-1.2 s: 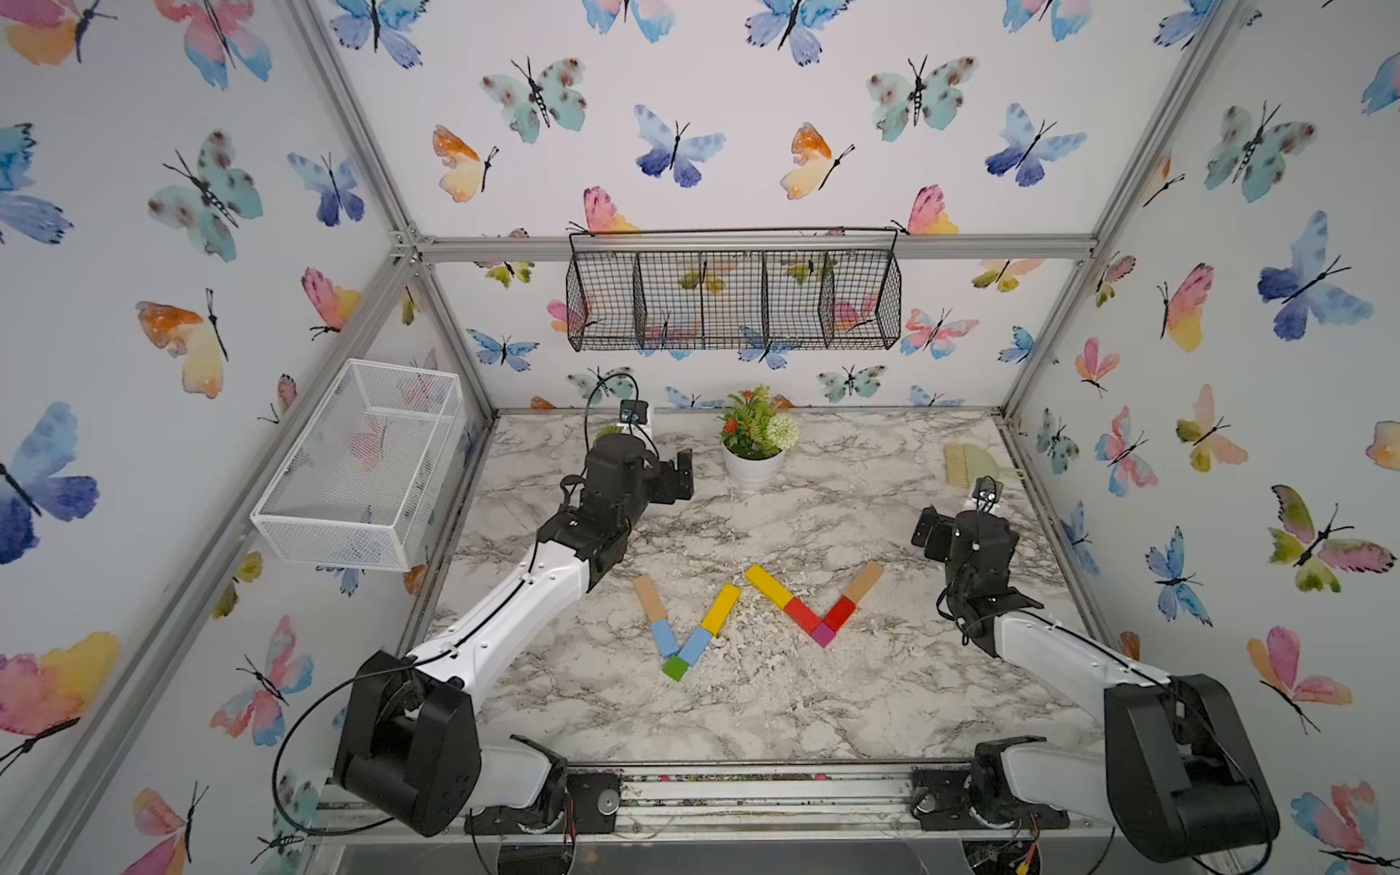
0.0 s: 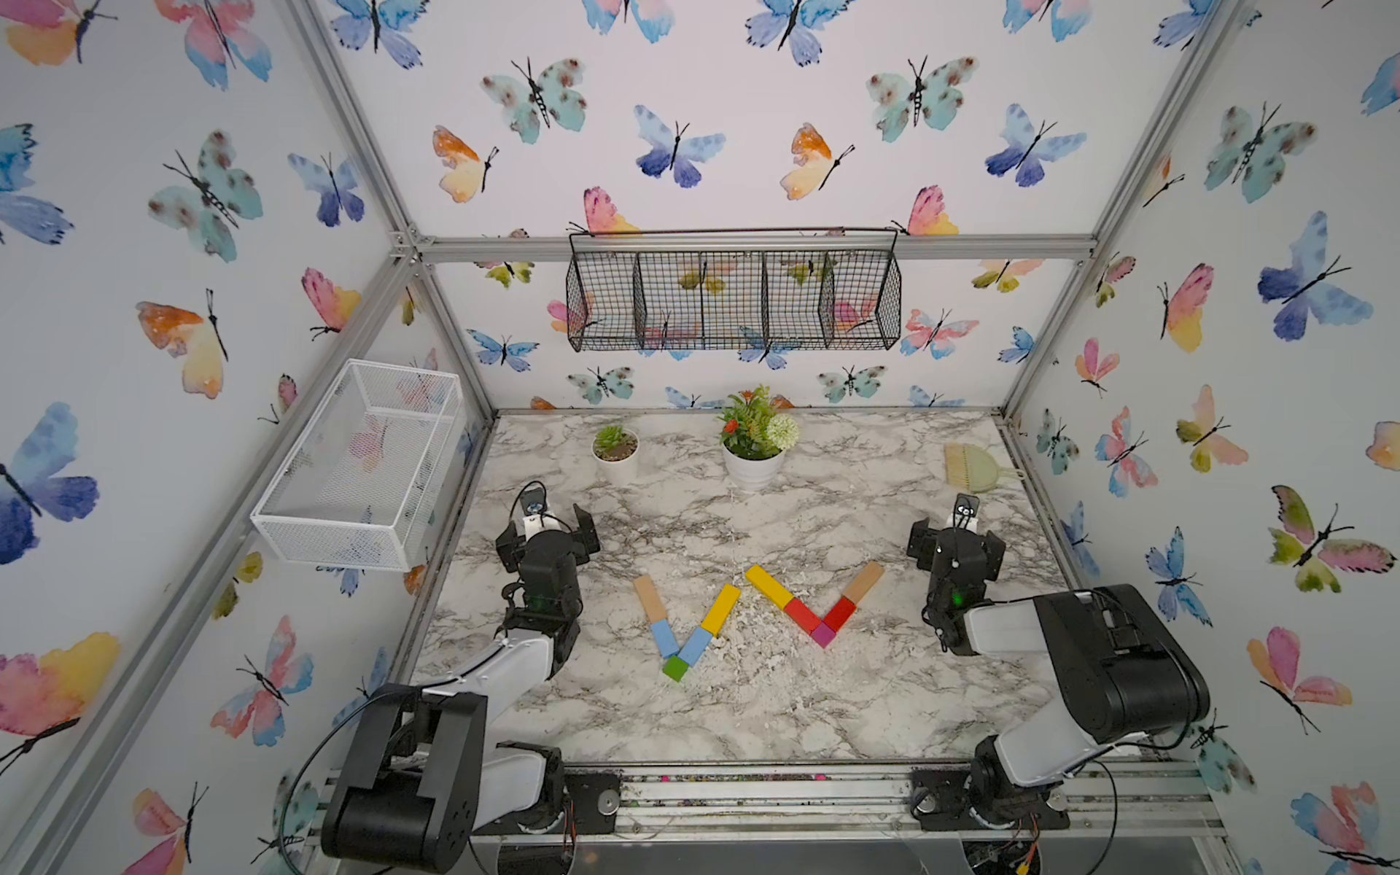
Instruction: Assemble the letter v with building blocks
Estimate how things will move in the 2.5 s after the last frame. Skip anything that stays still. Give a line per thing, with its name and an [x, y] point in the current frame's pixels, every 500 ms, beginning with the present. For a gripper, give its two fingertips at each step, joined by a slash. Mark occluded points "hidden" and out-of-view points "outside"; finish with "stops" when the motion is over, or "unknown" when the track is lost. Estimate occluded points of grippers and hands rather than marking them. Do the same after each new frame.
robot's left gripper: [515, 524]/[574, 508] [516, 551]/[573, 535] stops

